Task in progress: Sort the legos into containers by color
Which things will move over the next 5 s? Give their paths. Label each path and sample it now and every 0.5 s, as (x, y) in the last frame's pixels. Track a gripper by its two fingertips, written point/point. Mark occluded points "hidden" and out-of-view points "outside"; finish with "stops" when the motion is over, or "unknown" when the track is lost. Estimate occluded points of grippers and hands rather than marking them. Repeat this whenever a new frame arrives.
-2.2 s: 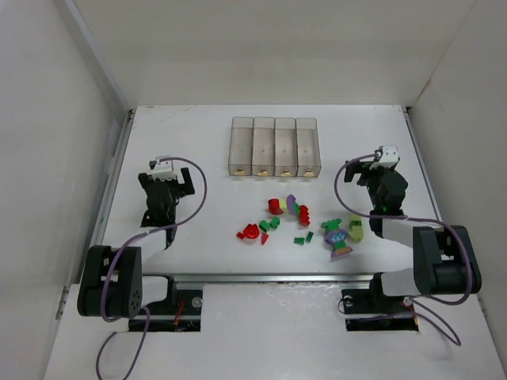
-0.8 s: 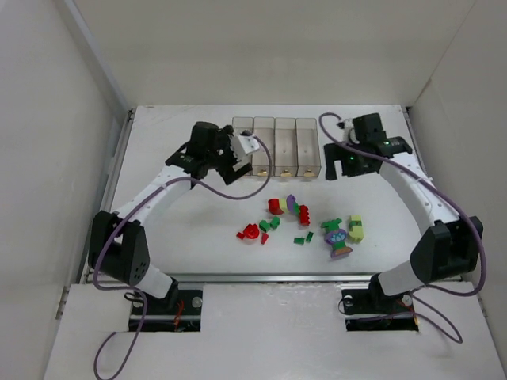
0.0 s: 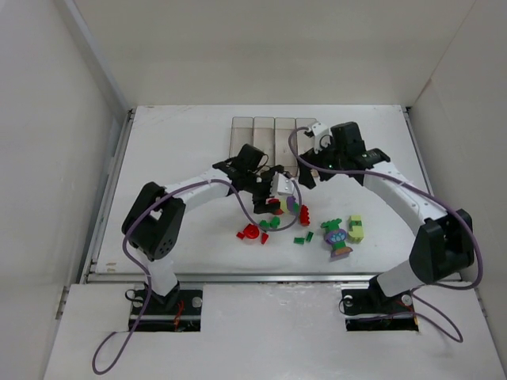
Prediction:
red rounded lego: (275, 207) (276, 206) hidden hidden hidden hidden hidden hidden hidden hidden (238, 162)
lime green lego brick: (283, 205) (284, 206) hidden hidden hidden hidden (283, 147) (283, 141) (283, 135) (278, 134) (271, 135)
purple lego brick: (291, 203) (291, 204) hidden hidden hidden hidden (290, 143) (290, 137) (291, 132) (286, 130) (278, 131)
long green lego brick: (296, 208) (297, 209) (293, 184) (290, 153) (295, 152) (296, 149) (299, 147) (298, 141) (298, 135) (293, 134) (286, 135)
long red lego brick: (304, 215) (304, 216) (302, 189) (300, 155) (304, 151) (305, 148) (307, 147) (308, 142) (308, 136) (303, 134) (295, 136)
robot's left gripper: (280, 188)/(277, 211) (280, 203)/(279, 211) (282, 179)/(283, 186) (269, 147)/(272, 156) (272, 150)/(276, 159) (274, 150)/(278, 158) (260, 165)/(264, 172) (234, 146)/(240, 152) (231, 147)/(237, 153) (234, 143)/(245, 155) (252, 126)/(264, 156)
robot's right gripper: (299, 181)/(318, 168) (302, 182)/(321, 169) (326, 164)/(348, 157) (309, 161)/(321, 153) (303, 162)/(309, 157) (302, 161)/(305, 159) (306, 158)/(309, 157) (308, 152)/(314, 152) (304, 145)/(310, 144) (304, 145)/(310, 144) (289, 149)/(295, 147)

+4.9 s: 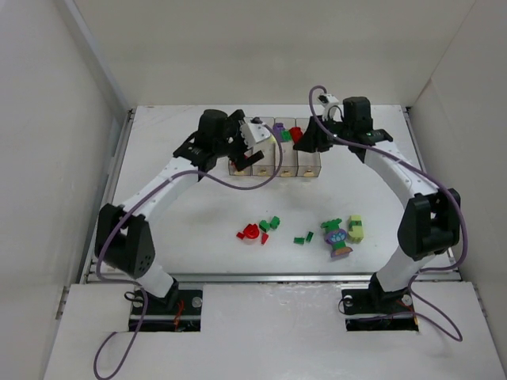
purple lego brick: (278, 131) hidden hidden hidden hidden hidden hidden hidden (250, 158) stops
long green lego brick: (286, 135) hidden (277, 144) (274, 143) (267, 142) hidden hidden (243, 150) (258, 159) stops
long red lego brick: (296, 135) (288, 140) (286, 140) (291, 134) (275, 129) (235, 131) (239, 146) (239, 146) hidden hidden hidden
robot's left gripper: (244, 129)/(256, 157) (263, 141)/(270, 161) (261, 143)/(265, 151) (257, 145)/(261, 153) (221, 146)/(228, 151) (195, 144)/(204, 148) (199, 147)/(208, 151) (232, 146)/(237, 154) (247, 154)/(247, 164) stops
robot's right gripper: (293, 147)/(299, 145) (284, 151)/(290, 150) (282, 153)/(288, 151) (292, 142)/(297, 141) (272, 131)/(279, 132) (234, 138)/(240, 140) (231, 133)/(247, 141) (268, 123)/(283, 113) (264, 168)/(268, 145) (258, 176)/(261, 153) (259, 172)/(261, 161)

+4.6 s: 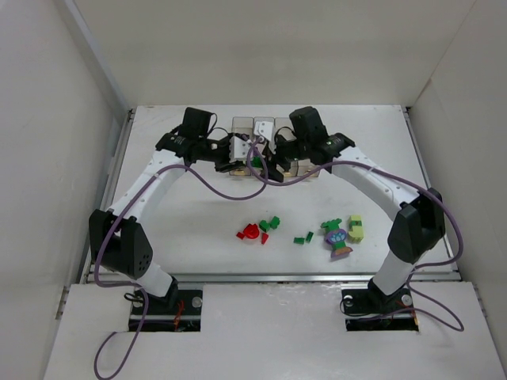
lime green lego brick: hidden hidden (239, 167) hidden (269, 150) (269, 148) hidden hidden hidden hidden (269, 147)
purple lego brick: (250, 159) (251, 160) (258, 152) (295, 128) (310, 119) (289, 137) (265, 164) (258, 174) hidden hidden (254, 176)
long green lego brick: (257, 161) (257, 162) (265, 158) (292, 134) (305, 125) (290, 143) (272, 170) (264, 178) (263, 177) (273, 160) (288, 134)
robot's left gripper: (247, 156)/(247, 165) (245, 159)/(245, 168) (233, 164)/(235, 172) (257, 149)/(261, 156) (258, 141)/(270, 160) (253, 125)/(259, 152) (261, 131)/(255, 156) (260, 153)/(253, 167) (263, 163)/(260, 168) (260, 162)/(257, 167) (250, 166)/(248, 172)
robot's right gripper: (258, 176)/(262, 155) (259, 172)/(261, 161) (266, 169)/(269, 159) (298, 140)/(305, 134) (308, 138)/(316, 133) (293, 156)/(296, 148) (271, 186)/(271, 177) (272, 189)/(271, 179) (269, 189)/(268, 179) (271, 182)/(271, 173) (285, 142)/(290, 137)

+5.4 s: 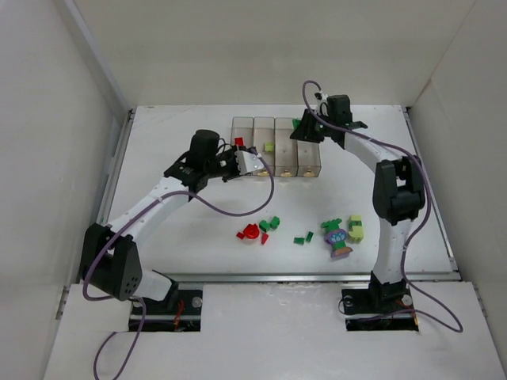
purple lego brick: hidden hidden hidden hidden (313, 149) hidden hidden hidden hidden (310, 162) (310, 162)
long green lego brick: (297, 125) (287, 134) (281, 140) stops
robot's left gripper: (246, 160)/(247, 166) (247, 157)/(249, 164) (249, 156)/(250, 162) (291, 129)/(294, 135) (310, 140)/(318, 148) (295, 142)/(302, 152) (254, 185)/(250, 212) (221, 180)/(234, 203) (162, 180)/(192, 184) (156, 178)/(187, 180) (159, 177)/(190, 180)
robot's right gripper: (291, 137)/(297, 138) (285, 133)/(295, 135) (280, 133)/(296, 137) (330, 115)/(352, 122) (339, 131)/(363, 138) (340, 132)/(366, 136) (301, 149)/(328, 144) (287, 194)/(310, 184) (276, 206)/(301, 208) (264, 214)/(287, 223) (267, 217)/(280, 223)

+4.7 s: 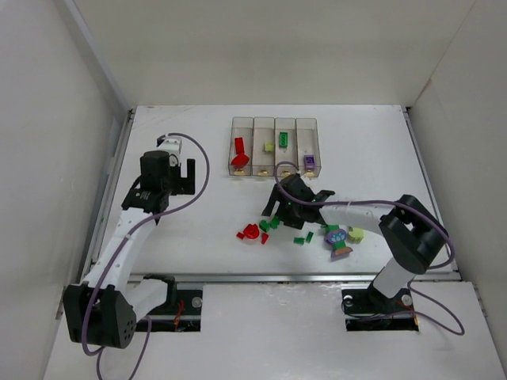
small green lego brick: (275, 222) (273, 222) hidden hidden hidden hidden (284, 161) stops
robot's left gripper: (159, 178)/(189, 181) (161, 177)/(192, 180) (163, 176)/(194, 180) (150, 183)/(180, 179) (144, 184)/(175, 178) (144, 184)/(174, 178) (151, 186)/(179, 181) (152, 185)/(180, 181) (152, 185)/(180, 181) (154, 184)/(182, 180) (159, 182)/(187, 181)
robot's right gripper: (264, 213)/(284, 222) (270, 219)/(277, 223) (270, 211)/(277, 213) (283, 134)/(290, 135) (286, 149)/(292, 149) (272, 158)/(294, 149) (274, 234)/(286, 219) (263, 234)/(273, 220) (259, 223)/(263, 218) (283, 153)/(289, 151) (281, 143)/(297, 139)

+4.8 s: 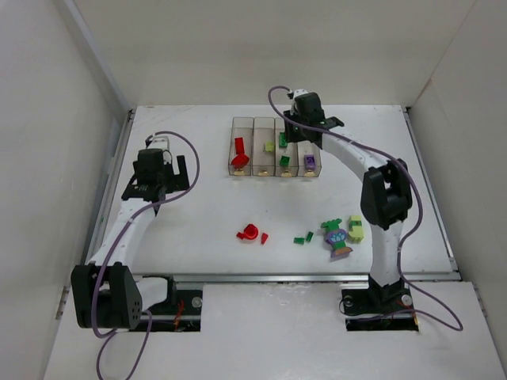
small red lego brick: (250, 229) (250, 229) hidden hidden (227, 225) hidden hidden hidden hidden hidden hidden
tiny red lego tile: (240, 235) (240, 235) (240, 235) (240, 235) (214, 225) stops
robot's left gripper: (154, 183)/(183, 180) (202, 173)/(224, 191) (257, 221)/(254, 250) (253, 224)/(254, 234) (254, 212)/(255, 213) (229, 199)/(237, 221) (229, 211)/(229, 234) (230, 218)/(229, 232) (230, 220)/(229, 228) (228, 149)/(233, 156) (231, 138)/(243, 150)
robot's right gripper: (286, 136)/(292, 135) (281, 142)/(304, 137) (291, 159)/(315, 154) (294, 166)/(318, 161) stops

